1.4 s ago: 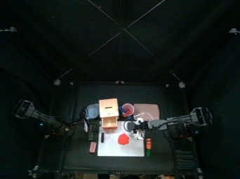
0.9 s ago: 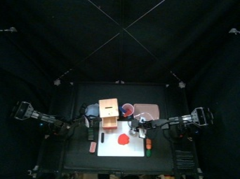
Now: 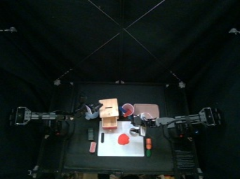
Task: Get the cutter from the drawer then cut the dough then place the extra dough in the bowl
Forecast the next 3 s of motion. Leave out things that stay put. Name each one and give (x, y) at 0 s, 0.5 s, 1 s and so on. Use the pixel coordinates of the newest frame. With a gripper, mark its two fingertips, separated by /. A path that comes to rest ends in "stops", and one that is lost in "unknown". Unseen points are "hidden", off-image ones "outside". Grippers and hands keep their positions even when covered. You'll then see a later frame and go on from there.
wooden drawer with red front: (110, 123) (110, 123) (110, 123) (110, 123) (110, 120) (110, 118) (109, 115)
robot's left gripper: (98, 102)/(100, 104) (101, 96)/(102, 96) (106, 94)/(107, 94) (109, 96)/(110, 97) stops
robot's right gripper: (132, 132)/(132, 124) (118, 137)/(117, 132) (108, 139)/(108, 137) (104, 137)/(104, 135) (103, 131)/(103, 129) (102, 126)/(102, 124) (101, 122)/(101, 120)

